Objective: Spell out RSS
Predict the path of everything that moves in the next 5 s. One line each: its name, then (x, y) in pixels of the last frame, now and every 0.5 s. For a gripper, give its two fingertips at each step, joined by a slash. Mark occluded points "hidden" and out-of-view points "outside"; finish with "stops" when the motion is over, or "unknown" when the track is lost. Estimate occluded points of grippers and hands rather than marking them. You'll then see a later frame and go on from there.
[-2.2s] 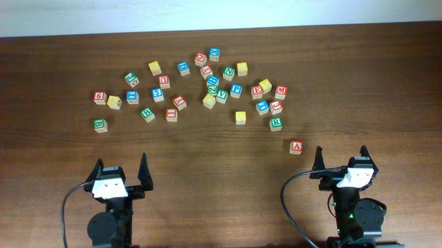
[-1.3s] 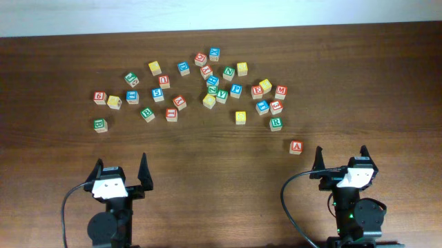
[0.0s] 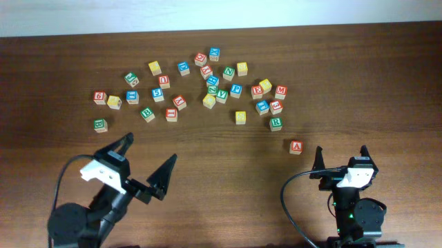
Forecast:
robot's left gripper: (132, 133)/(169, 152) (149, 130)/(181, 150) (157, 132)/(191, 137) (153, 115)/(187, 112) (118, 105)/(153, 92) (145, 120)/(174, 103) (161, 124)/(191, 112) (168, 124)/(197, 111) (151, 108)/(179, 95) (131, 111)/(160, 98) (207, 125)/(239, 125)

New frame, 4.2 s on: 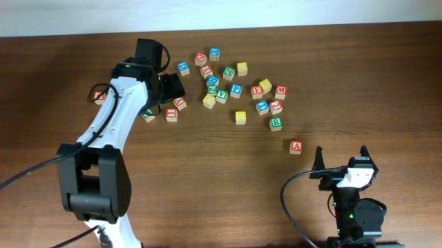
green R block: (276, 124) hidden hidden hidden hidden hidden (281, 126) hidden hidden (270, 125) (204, 113)
robot's left gripper: (149, 104)/(178, 92) (171, 115)/(199, 105) (233, 119)/(264, 120) (264, 123)/(287, 118) (268, 123)/(280, 120) (271, 125)/(279, 123) (262, 127)/(275, 122) (275, 124)/(291, 120) (273, 127)/(284, 124) (271, 126)/(277, 124) (237, 101)/(241, 98)

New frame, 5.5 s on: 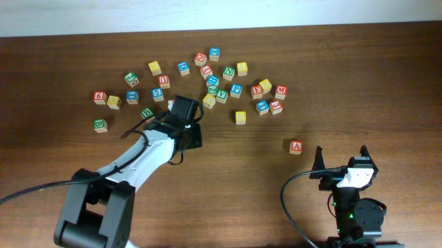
yellow S block: (240, 118) (240, 118) (240, 118) (240, 118) (240, 118) hidden hidden hidden hidden hidden (220, 145)
robot's left gripper: (185, 138)/(191, 137) (175, 144)/(199, 141) (90, 143)/(121, 119) stops
robot's right gripper: (319, 148)/(356, 148) (319, 148)/(356, 148) (319, 148)/(356, 148) (341, 167)/(375, 132) (234, 109)/(259, 104) (232, 120)/(248, 119) (240, 124)/(247, 123) (212, 151)/(219, 150) (212, 148)/(220, 147) (212, 145)/(225, 143) (234, 41)/(265, 38)

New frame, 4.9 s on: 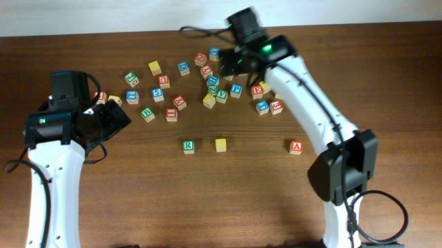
yellow S block: (242, 69) hidden hidden hidden hidden hidden hidden hidden hidden (244, 143) (244, 143)
robot's left gripper: (90, 143)/(121, 119) (90, 143)/(121, 119) (90, 143)/(121, 119) (90, 143)/(121, 119) (90, 143)/(121, 119) (90, 143)/(121, 119) (90, 143)/(121, 119) (90, 143)/(121, 119) (90, 143)/(121, 119) (91, 142)/(122, 118) (171, 148)/(171, 148)
robot's right gripper: (226, 61)/(257, 56) (237, 60)/(256, 56) (234, 66)/(251, 63) (235, 70)/(250, 68) (241, 67)/(246, 66) (263, 112)/(270, 111) (242, 138)/(250, 138) (239, 142)/(247, 141) (234, 143)/(247, 141) (294, 111)/(328, 122) (284, 130)/(284, 130)

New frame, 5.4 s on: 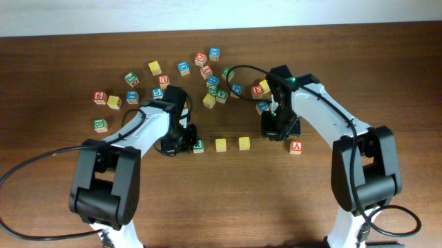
green R block: (198, 146) (207, 145) (216, 145) stops
robot's left gripper: (190, 150)/(190, 150) (202, 150)/(202, 150) (208, 149)/(208, 149) stops
robot's right gripper: (270, 139)/(270, 139) (256, 140)/(256, 140) (254, 146)/(254, 146) (252, 142)/(252, 142) (250, 143)/(251, 143) (245, 142)/(247, 142) (236, 133)/(237, 133) (235, 137)/(236, 137) (250, 162)/(251, 162) (240, 158)/(240, 158) (240, 160)/(240, 160)

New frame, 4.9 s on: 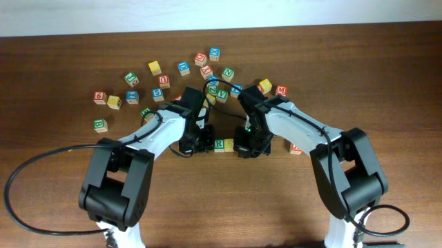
robot's left gripper: (209, 149)/(209, 149) (209, 151)/(209, 151) (213, 151)/(213, 151) (211, 150)/(211, 150) (188, 140)/(188, 140) (154, 136)/(192, 134) (154, 136)/(192, 134) (154, 136)/(192, 134) (154, 136)/(192, 134) (151, 143)/(189, 141) (132, 160)/(170, 169)
robot's right gripper: (240, 157)/(240, 157) (252, 145)/(252, 145) (246, 147)/(247, 147) (247, 148)/(247, 148) (276, 124)/(276, 124) (331, 198)/(373, 195) (305, 166)/(342, 155) (296, 154)/(331, 143) (304, 152)/(339, 145) stops

